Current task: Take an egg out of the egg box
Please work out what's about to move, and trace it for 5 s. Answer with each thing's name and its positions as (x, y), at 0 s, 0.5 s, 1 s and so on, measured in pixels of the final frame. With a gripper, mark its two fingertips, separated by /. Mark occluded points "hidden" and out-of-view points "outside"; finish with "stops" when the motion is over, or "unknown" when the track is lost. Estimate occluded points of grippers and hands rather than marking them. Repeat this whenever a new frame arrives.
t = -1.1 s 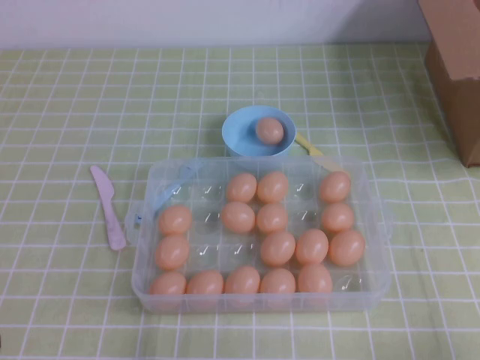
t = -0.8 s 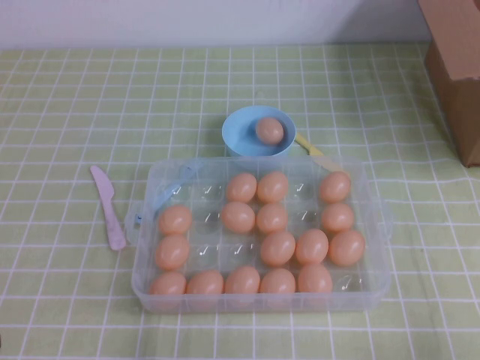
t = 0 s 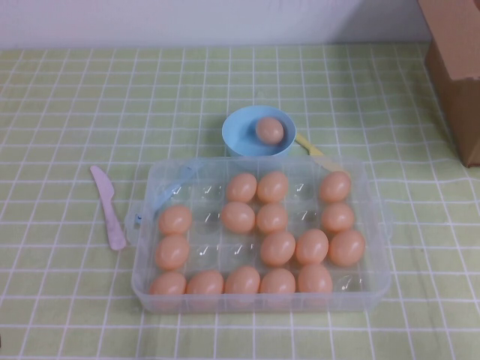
brown egg: (238, 217) (238, 217) (238, 217) (238, 217) (238, 217) (237, 216) (237, 207) (240, 168) (243, 137) stops
robot's right gripper: outside outside outside (376, 231)/(376, 231) (264, 220)/(272, 209) (225, 232)/(243, 206) (218, 211)/(234, 194) (251, 109)/(270, 95) (236, 131)/(260, 116) (259, 101)/(260, 101) (360, 158)/(360, 158)

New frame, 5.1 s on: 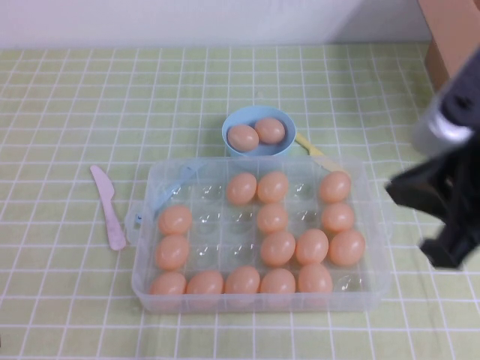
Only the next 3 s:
robot's right gripper: (392, 190)/(392, 190) (472, 229)/(472, 229) outside outside outside stops

